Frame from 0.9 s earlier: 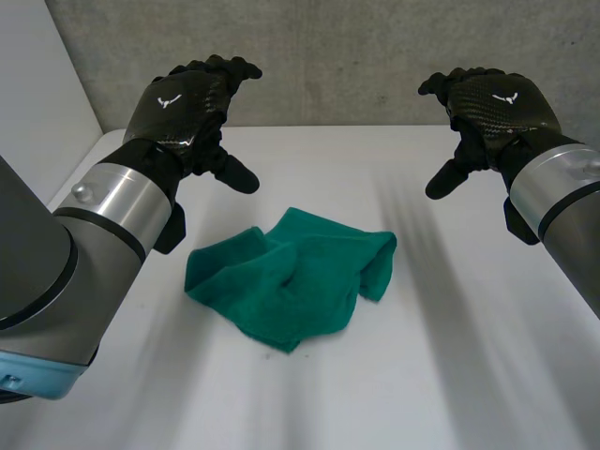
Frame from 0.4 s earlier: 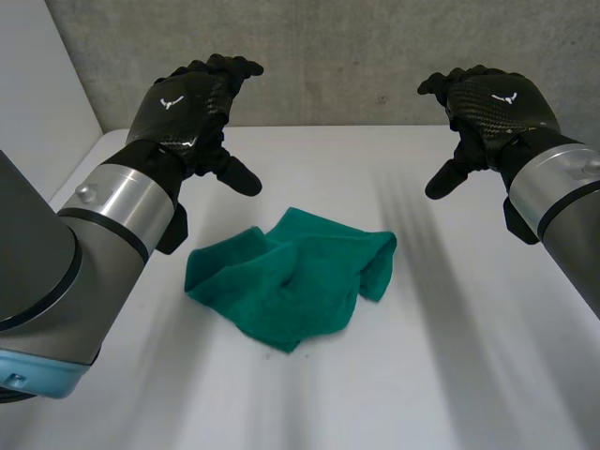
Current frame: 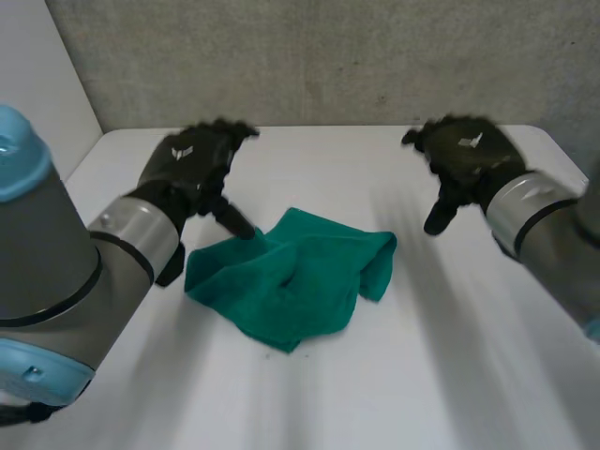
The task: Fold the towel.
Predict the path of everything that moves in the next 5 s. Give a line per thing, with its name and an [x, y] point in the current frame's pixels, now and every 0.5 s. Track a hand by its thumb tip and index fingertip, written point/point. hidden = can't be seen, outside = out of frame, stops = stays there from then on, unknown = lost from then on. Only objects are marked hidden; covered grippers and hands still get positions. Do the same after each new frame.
green towel: [291, 278] [298, 282] [317, 306] [332, 329] [320, 250] [325, 253] [333, 269] [351, 264] [366, 267] [370, 285] [372, 286]
left hand: [249, 234]/[256, 133] [223, 264]/[233, 216] [215, 270]/[224, 255] [230, 232]/[236, 216] [239, 191]/[249, 173] [263, 307]/[284, 274] [268, 307]/[304, 251] [263, 283]/[293, 239] [254, 271]/[275, 241] [257, 293]/[291, 252] [265, 302]/[308, 256]
right hand: [430, 231]/[405, 142] [407, 259]/[387, 208] [407, 286]/[376, 239] [393, 293]/[356, 237] [372, 186]/[356, 158] [408, 260]/[387, 230] [426, 274]/[402, 243] [469, 270]/[445, 240] [494, 281]/[464, 249] [479, 314]/[440, 278] [479, 322]/[441, 284]

